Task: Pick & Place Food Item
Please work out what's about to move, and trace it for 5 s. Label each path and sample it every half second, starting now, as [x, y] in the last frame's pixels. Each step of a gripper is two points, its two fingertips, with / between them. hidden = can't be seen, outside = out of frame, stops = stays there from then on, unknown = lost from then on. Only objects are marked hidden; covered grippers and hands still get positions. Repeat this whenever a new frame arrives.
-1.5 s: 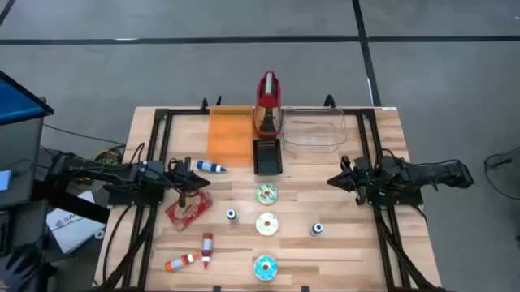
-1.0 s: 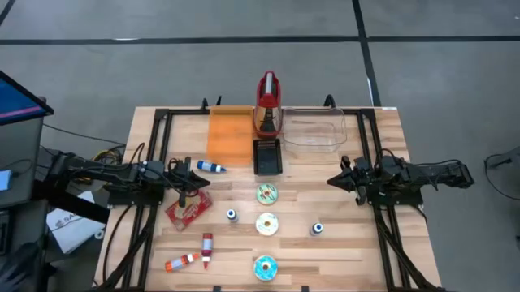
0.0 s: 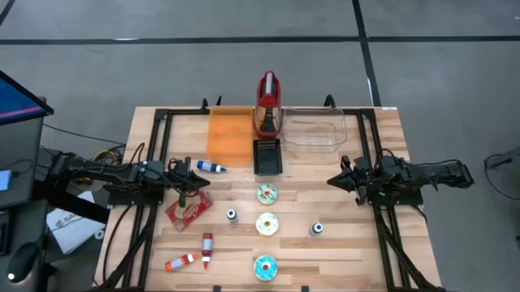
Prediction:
robot's left gripper: [211, 184]/[211, 184] [211, 182]/[211, 182] [210, 186]/[210, 186] [207, 168]/[207, 168] [211, 167]/[211, 167] [213, 172]/[213, 172] [210, 218]/[209, 219] [204, 252]/[200, 260] [214, 200]/[213, 213] [215, 210]/[211, 225] [228, 205]/[227, 220]
robot's right gripper: [327, 182]/[327, 182] [327, 182]/[327, 182] [327, 182]/[327, 182] [334, 169]/[334, 169] [344, 145]/[344, 145] [357, 140]/[357, 140] [349, 147]/[349, 147] [357, 144]/[357, 144] [346, 152]/[345, 152] [332, 163]/[331, 161] [323, 171]/[323, 165]

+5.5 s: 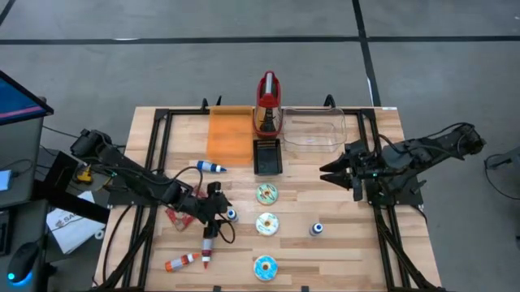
blue icing bottle: [232, 217] [232, 217] [232, 214] [245, 190] [258, 174] [266, 171] [267, 172] [267, 171] [267, 170] [280, 161] [294, 142]
robot's left gripper: [232, 205]/[231, 219] [232, 205]/[232, 219] [237, 209]/[237, 215] [252, 178]/[252, 184] [266, 170]/[266, 176] [272, 166]/[272, 173] [274, 167]/[274, 174] [274, 167]/[274, 174] [276, 163]/[277, 173] [257, 137]/[260, 153] [226, 156]/[228, 168]
robot's right gripper: [320, 178]/[320, 171] [320, 181]/[320, 174] [320, 180]/[320, 173] [314, 175]/[314, 167] [293, 182]/[294, 168] [278, 185]/[278, 172] [267, 179]/[268, 167] [267, 177]/[268, 167] [267, 176]/[268, 168] [276, 168]/[278, 161] [303, 137]/[307, 132]

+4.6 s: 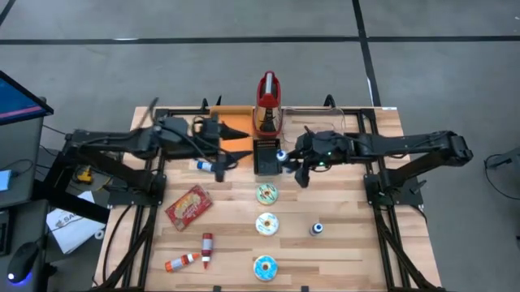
blue icing bottle: [283, 159] [297, 138] [306, 120] [297, 118] [297, 121] [297, 123] stops
robot's left gripper: [248, 136]/[250, 152] [226, 161]/[227, 173] [235, 169]/[238, 179] [235, 171]/[238, 180] [234, 178]/[236, 187] [234, 179]/[236, 189] [234, 179]/[236, 189] [233, 181]/[235, 190] [232, 189]/[233, 199] [229, 195]/[229, 205] [225, 201]/[224, 212]
robot's right gripper: [283, 163]/[285, 156] [306, 130]/[311, 127] [301, 118]/[306, 115] [294, 116]/[299, 114] [294, 119]/[299, 118] [292, 122]/[300, 119] [293, 118]/[301, 116] [296, 110]/[304, 108] [290, 166]/[292, 161] [310, 218]/[311, 211] [316, 225]/[324, 215]

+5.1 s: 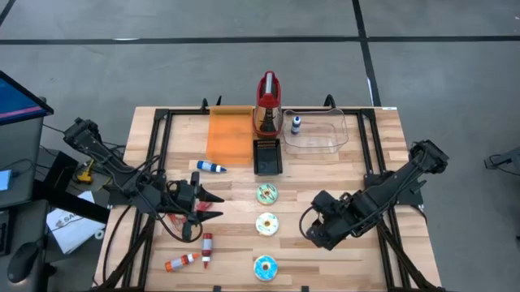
robot's left gripper: [224, 202]/[223, 213] [222, 204]/[220, 216] [221, 205]/[220, 217] [220, 205]/[218, 217] [218, 203]/[216, 215] [219, 203]/[216, 215] [218, 202]/[217, 213] [219, 196]/[218, 208] [218, 182]/[220, 192] [219, 172]/[222, 182] [219, 171]/[222, 180]
robot's right gripper: [316, 225]/[326, 216] [314, 220]/[327, 215] [310, 227]/[323, 223] [312, 231]/[325, 228] [312, 230]/[325, 226] [314, 228]/[324, 225] [316, 228]/[321, 226] [317, 208]/[323, 207] [319, 134]/[324, 133] [318, 120]/[322, 117] [315, 119]/[319, 117]

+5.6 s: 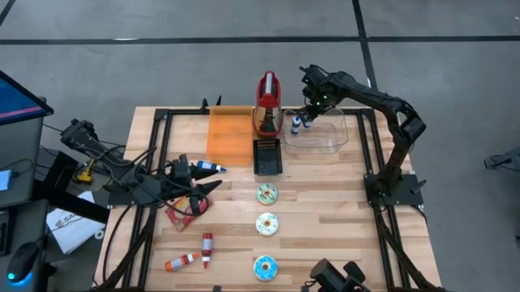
robot's left gripper: [219, 171]/[222, 180] [219, 171]/[222, 181] [219, 172]/[222, 181] [219, 172]/[222, 182] [219, 172]/[222, 182] [220, 175]/[223, 185] [213, 183]/[214, 195] [186, 170]/[193, 177] [186, 167]/[188, 167] [196, 158]/[196, 158] [198, 159]/[198, 159]
robot's right gripper: [310, 116]/[314, 114] [309, 120]/[313, 118] [307, 122]/[311, 119] [306, 123]/[311, 120] [303, 118]/[309, 115] [309, 101]/[316, 97] [304, 114]/[310, 110] [291, 150]/[297, 143] [289, 157]/[295, 150] [291, 169]/[296, 162] [290, 175]/[296, 168]

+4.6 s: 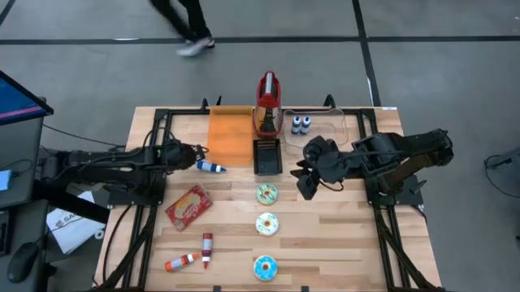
blue icing bottle: [210, 167] [214, 168] [221, 173] [223, 176] [221, 175] [222, 174] [227, 178] [232, 210] [233, 234] [232, 240] [232, 242]
robot's left gripper: [195, 158]/[195, 158] [200, 160]/[200, 160] [212, 179]/[212, 179] [220, 185]/[220, 185] [213, 175]/[220, 185] [212, 175]/[221, 185] [216, 179]/[220, 184] [236, 192]/[236, 200] [227, 210]/[226, 219] [220, 227]/[217, 240] [223, 234]/[220, 249]
robot's right gripper: [291, 172]/[297, 164] [290, 175]/[296, 168] [291, 176]/[297, 169] [294, 175]/[300, 169] [294, 173]/[301, 167] [301, 176]/[308, 170] [301, 176]/[308, 170] [296, 185]/[303, 179] [288, 187]/[294, 182] [282, 181]/[288, 176] [282, 187]/[288, 183]

